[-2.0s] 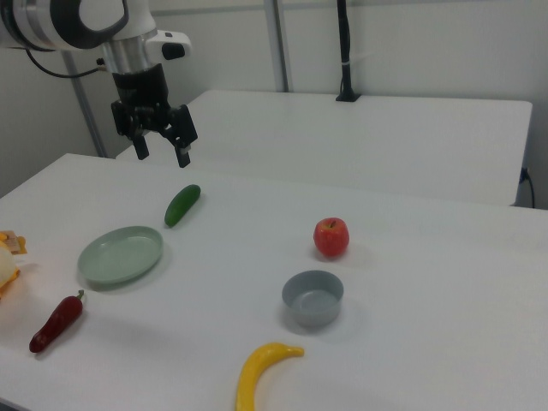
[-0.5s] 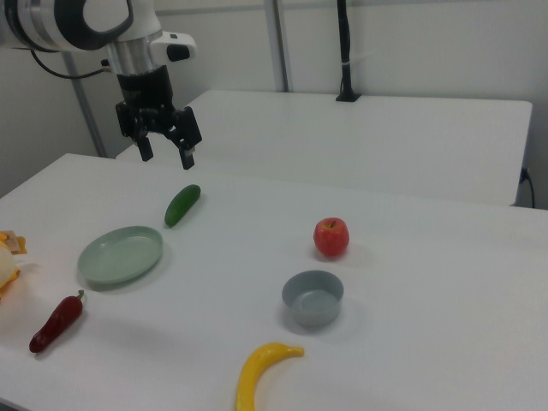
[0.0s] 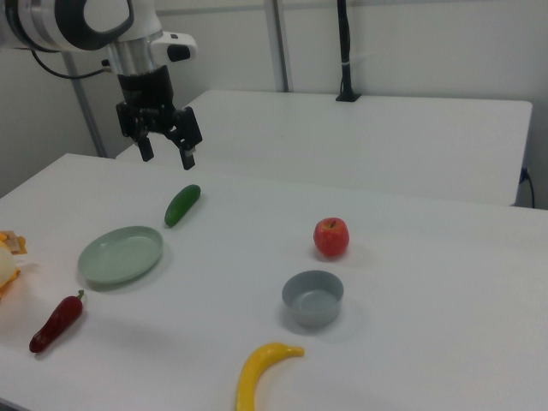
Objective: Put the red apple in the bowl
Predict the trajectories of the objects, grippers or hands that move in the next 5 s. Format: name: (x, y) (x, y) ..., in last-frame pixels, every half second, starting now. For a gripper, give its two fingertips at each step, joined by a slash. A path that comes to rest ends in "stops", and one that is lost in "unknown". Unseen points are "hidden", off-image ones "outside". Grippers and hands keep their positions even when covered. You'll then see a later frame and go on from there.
gripper: (188, 168)/(151, 161) (192, 169)/(154, 161) (192, 169)/(154, 162) (192, 169)/(154, 162) (193, 172)/(155, 165) (219, 171)/(180, 165) (267, 161)/(231, 156) (308, 175)/(273, 170) (327, 196)/(293, 190) (344, 212)/(310, 208) (353, 229)/(319, 226)

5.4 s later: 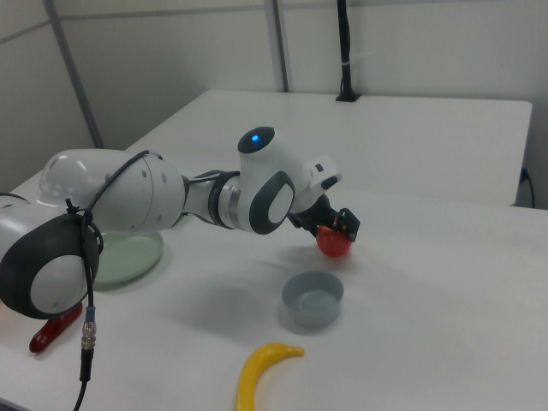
red apple: (333, 238) (327, 220) (320, 201) (301, 202) (292, 232) (301, 262) (314, 285) (317, 293) stops
gripper: (353, 239)/(320, 236) (351, 240)/(322, 239) (347, 206)/(318, 206) (317, 201)/(287, 200) (306, 232)/(275, 230) (326, 270)/(290, 269) (339, 288)/(305, 287) (338, 295)/(303, 293) (336, 288)/(295, 285) (327, 229)/(287, 225) (262, 167)/(223, 156)

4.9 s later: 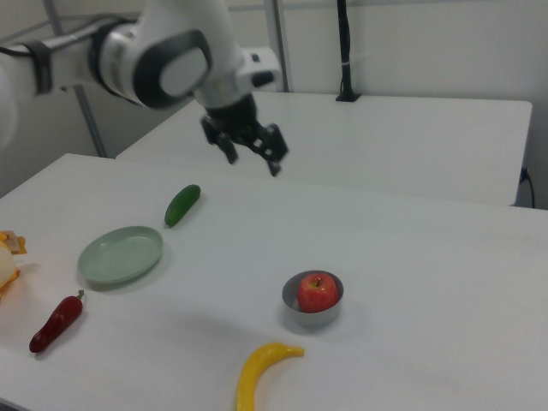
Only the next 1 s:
gripper: (276, 173)/(237, 163) (173, 151)/(133, 140) (146, 156)/(105, 148)

